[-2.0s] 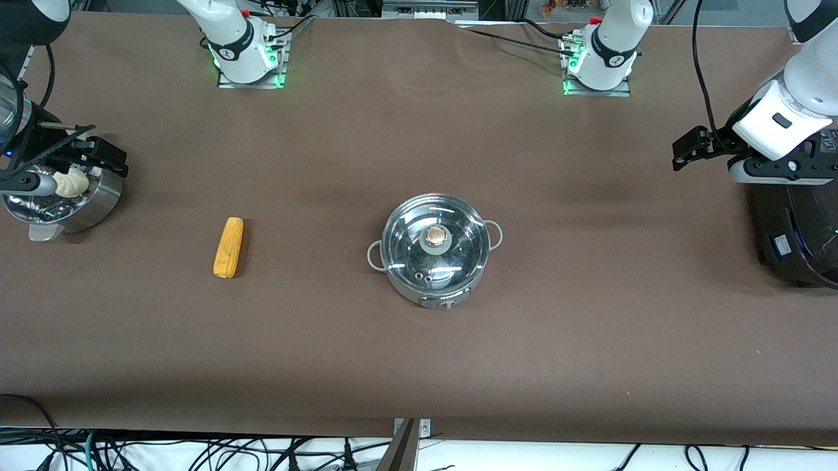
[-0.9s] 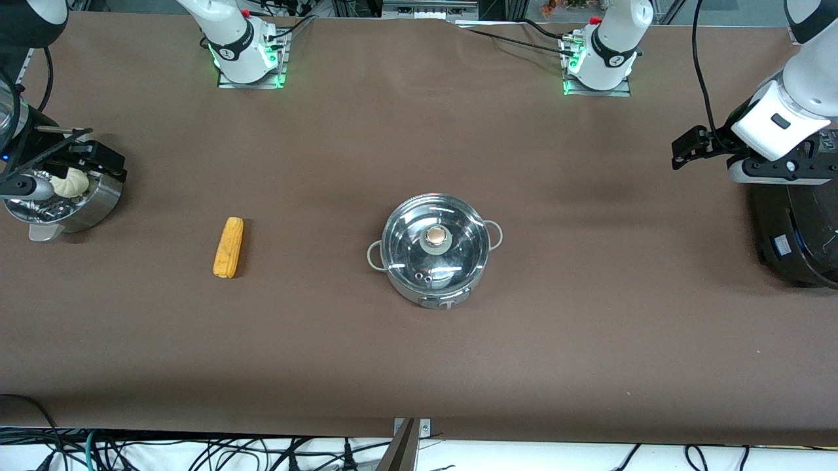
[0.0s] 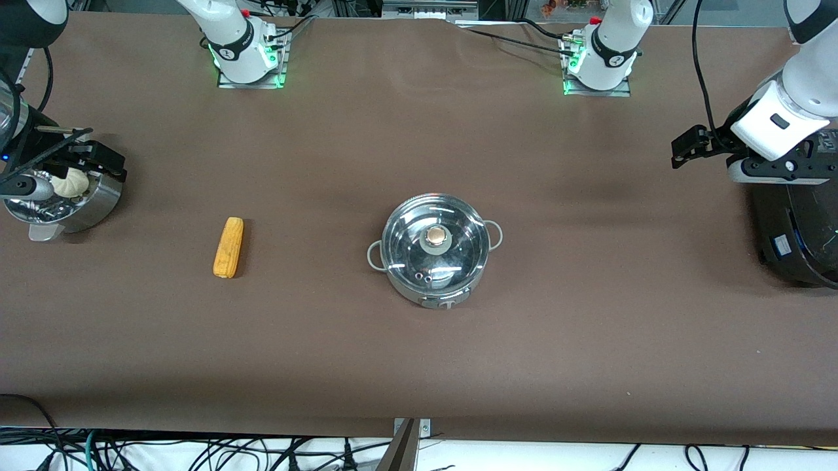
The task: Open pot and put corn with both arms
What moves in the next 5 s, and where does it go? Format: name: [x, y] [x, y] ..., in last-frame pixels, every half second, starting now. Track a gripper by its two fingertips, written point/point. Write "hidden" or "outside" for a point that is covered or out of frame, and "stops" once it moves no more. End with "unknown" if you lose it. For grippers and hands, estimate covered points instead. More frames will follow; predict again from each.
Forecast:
yellow corn cob: [229, 247] [229, 247] [229, 247] [229, 247] [229, 247] [229, 247] [229, 247] [229, 247] [229, 247] [229, 247] [209, 256]
robot's left gripper: [675, 164]/[726, 165] [675, 163]/[726, 165] [662, 161]/[713, 165] [625, 168]/[676, 176] [519, 185]/[567, 195] [447, 213]/[489, 227] [426, 228]/[464, 242] [412, 225]/[448, 241] [418, 231]/[451, 245] [424, 235]/[444, 243] [424, 235]/[444, 243]
robot's right gripper: [68, 174]/[122, 177] [68, 174]/[122, 177] [68, 174]/[122, 178] [73, 179]/[125, 182] [97, 205]/[145, 207] [147, 249]/[188, 250] [185, 261]/[221, 261] [204, 251]/[238, 250] [215, 248]/[241, 247] [222, 248]/[236, 248] [202, 256]/[214, 256]

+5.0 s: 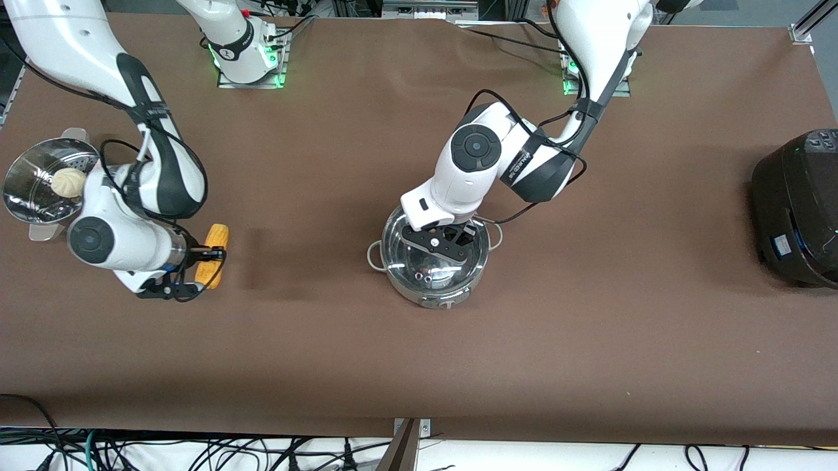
yellow corn cob: [212, 256] [173, 246] [184, 238] [290, 229] [387, 220] [427, 219] [432, 235] [429, 246] [427, 258] stops
glass pot lid: [435, 242] [435, 240] [478, 228] [577, 212] [651, 230] [628, 254] [613, 257] stops
robot's left gripper: [424, 235]/[444, 243] [422, 231]/[444, 237] [464, 216]/[488, 221] [571, 202]/[597, 209] [657, 228]/[680, 236] [621, 250]/[640, 257] [610, 253]/[629, 260] [605, 251]/[623, 258] [602, 249]/[636, 262] [610, 219]/[650, 232] [628, 165]/[679, 173]
robot's right gripper: [205, 256]/[217, 256] [166, 245]/[180, 245] [180, 238]/[193, 237] [285, 231]/[298, 229] [382, 221]/[394, 218] [420, 219]/[431, 215] [422, 237]/[433, 234] [412, 242]/[438, 235] [388, 239]/[428, 230] [263, 231]/[312, 229] [141, 221]/[195, 225]

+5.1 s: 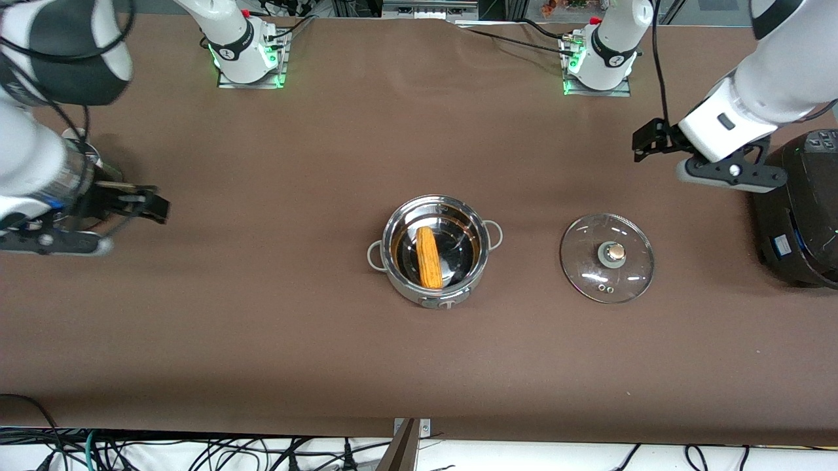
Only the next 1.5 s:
robot's left gripper: [638, 157]/[690, 164] [687, 147]/[742, 149] [685, 161]/[739, 162] [690, 156]/[743, 156]
robot's right gripper: [107, 215]/[162, 218] [78, 187]/[131, 193] [61, 150]/[115, 157] [63, 164]/[114, 172]

